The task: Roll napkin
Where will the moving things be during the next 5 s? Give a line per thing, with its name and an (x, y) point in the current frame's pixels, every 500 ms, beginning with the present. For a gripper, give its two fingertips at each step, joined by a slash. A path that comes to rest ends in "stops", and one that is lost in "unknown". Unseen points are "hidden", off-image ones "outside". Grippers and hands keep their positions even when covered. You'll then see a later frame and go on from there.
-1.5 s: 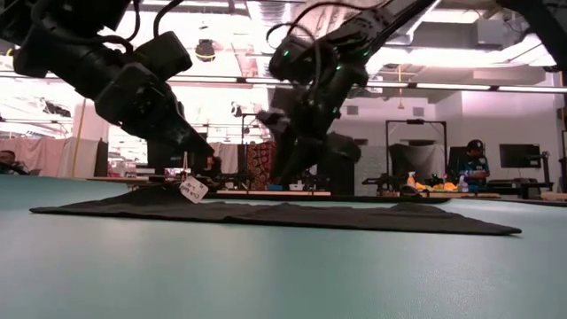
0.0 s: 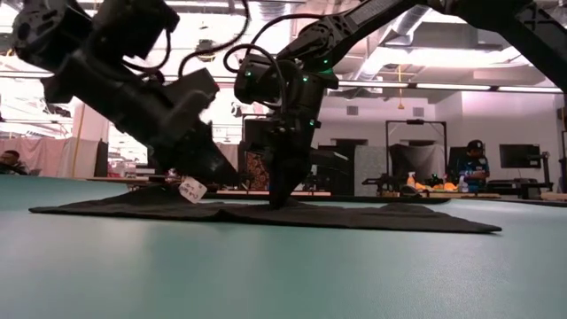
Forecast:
black cloth napkin: (244, 211) (241, 210) (238, 210) (231, 200) (223, 188) (214, 175) (208, 159) (212, 152) (222, 152) (170, 172) (145, 179)
robot's left gripper: (238, 178)/(241, 177) (250, 168)/(256, 167) (245, 200)/(255, 200) (248, 221)/(253, 222) (237, 209)/(237, 209) (204, 141)/(204, 141) (190, 85)/(190, 85) (193, 105)/(193, 105) (196, 106)/(196, 106) (164, 128)/(164, 128) (137, 150)/(137, 150)
robot's right gripper: (276, 222)/(275, 222) (274, 222)/(272, 221) (272, 222)/(271, 221) (271, 221)/(269, 221) (268, 206)/(267, 205) (261, 126)/(260, 126) (266, 103)/(266, 103) (267, 99)/(267, 99) (273, 99)/(273, 99) (286, 131)/(286, 130) (250, 112)/(245, 111)

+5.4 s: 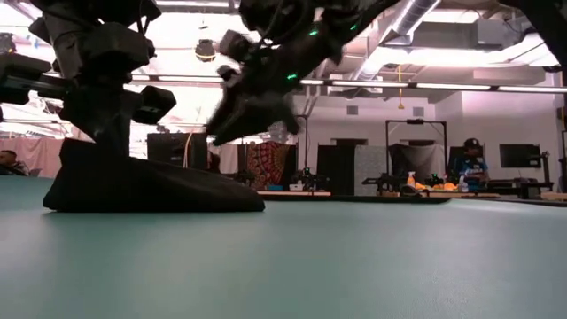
black cloth napkin: (140, 183) (140, 183) (140, 183) (140, 184) (141, 185) (147, 188) (153, 192) (156, 192) (161, 192) stops
robot's left gripper: (125, 153)/(125, 153) (130, 151)/(130, 151) (129, 152)/(128, 152) (129, 152)/(129, 152) (133, 153)/(133, 153) (142, 159)/(131, 160) (125, 168)/(118, 167) (125, 166)/(121, 164) (117, 161)/(116, 160) (112, 159)/(110, 158) (107, 177)/(104, 180)
robot's right gripper: (214, 144)/(205, 134) (199, 147)/(191, 137) (197, 163)/(189, 154) (204, 181)/(198, 175) (207, 183)/(207, 183) (208, 184)/(208, 184) (213, 185)/(213, 185) stops

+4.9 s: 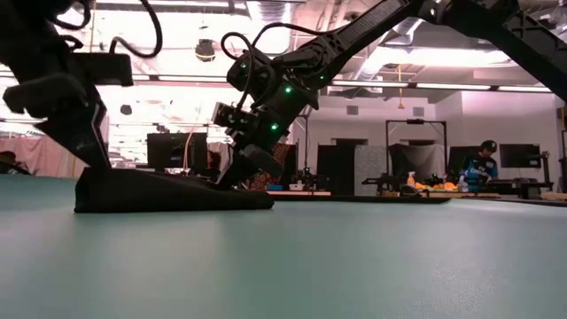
black cloth napkin: (163, 192) (167, 196) (167, 193) (177, 167) (203, 144) (236, 146) (273, 153) (296, 163) (284, 159) (280, 157) (285, 161)
robot's left gripper: (110, 168)/(107, 169) (113, 181)/(111, 184) (113, 174)/(113, 174) (150, 116)/(150, 116) (168, 76)/(168, 76) (178, 58)/(178, 58) (203, 97)/(203, 97) (217, 103)/(217, 103) (223, 90)/(222, 90) (205, 151)/(199, 148) (224, 136)/(221, 135)
robot's right gripper: (217, 185)/(217, 185) (217, 185)/(217, 185) (219, 182)/(219, 182) (229, 125)/(229, 125) (258, 92)/(258, 92) (273, 78)/(273, 78) (288, 89)/(288, 89) (290, 91)/(290, 91) (283, 75)/(283, 75) (281, 66)/(281, 66) (285, 74)/(285, 74)

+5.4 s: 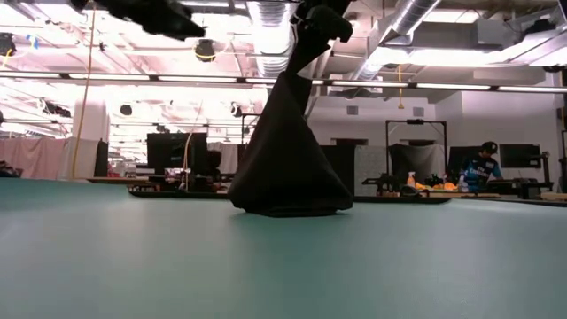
black cloth napkin: (289, 162) (286, 161) (282, 159) (279, 158) (280, 157) (271, 152) (253, 141) (249, 129) (246, 116) (252, 142) (269, 172)
robot's left gripper: (203, 29)/(203, 29) (194, 101)/(192, 100) (212, 128)/(203, 130) (237, 156)/(230, 155) (239, 159)/(238, 158) (225, 119)/(225, 119) (213, 92)/(213, 92) (208, 113)/(208, 113) (196, 53)/(196, 53) (193, 76)/(193, 76) (211, 144)/(211, 144)
robot's right gripper: (286, 76)/(286, 76) (281, 73)/(281, 73) (275, 69)/(275, 69) (273, 67)/(273, 67) (273, 67)/(273, 67) (288, 86)/(288, 86) (287, 84)/(287, 84) (289, 87)/(289, 87) (303, 49)/(303, 49) (301, 56)/(301, 56) (305, 118)/(305, 118)

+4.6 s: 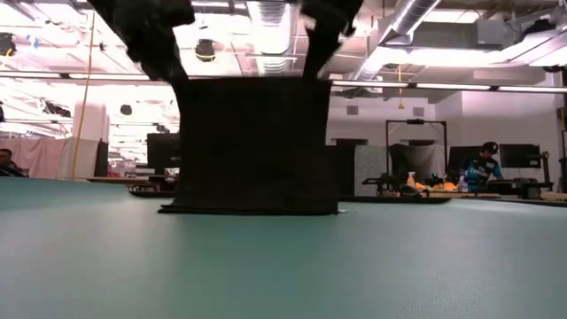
black cloth napkin: (254, 149) (273, 177) (246, 195) (237, 196) (240, 199) (242, 202) stops
robot's left gripper: (196, 90)/(196, 90) (214, 155)/(214, 155) (215, 170)/(215, 170) (219, 172)/(219, 173) (207, 162)/(204, 171) (219, 86)/(211, 82) (203, 85)/(195, 83) (190, 123)/(179, 124) (191, 161)/(180, 166) (187, 175)/(177, 183) (176, 211)/(165, 222)
robot's right gripper: (304, 76)/(304, 76) (307, 126)/(307, 126) (317, 144)/(320, 142) (305, 134)/(306, 133) (310, 137)/(306, 135) (315, 160)/(308, 157) (310, 170)/(304, 164) (309, 167)/(298, 156) (305, 179)/(294, 166) (304, 221)/(293, 203) (311, 231)/(303, 219)

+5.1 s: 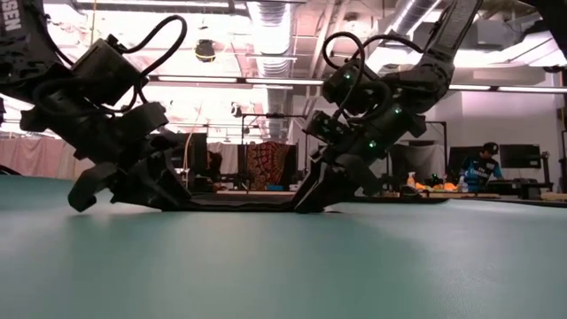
black cloth napkin: (243, 204) (244, 204) (244, 202) (247, 198) (250, 193) (252, 190) (249, 190) (250, 194) (253, 199) (257, 200) (261, 200)
robot's left gripper: (175, 214)/(164, 225) (169, 221)/(166, 224) (174, 209)/(174, 209) (175, 196)/(175, 196) (188, 183)/(188, 183) (188, 169)/(188, 169) (191, 174)/(191, 174) (193, 190)/(193, 190) (187, 209)/(187, 209) (195, 189)/(193, 193) (199, 162)/(198, 167)
robot's right gripper: (312, 236)/(304, 224) (310, 243)/(309, 238) (304, 225)/(304, 224) (305, 208)/(305, 208) (304, 201)/(304, 201) (301, 186)/(301, 186) (302, 187)/(302, 187) (304, 190)/(304, 190) (305, 211)/(306, 210) (307, 200)/(309, 198) (302, 169)/(305, 166)

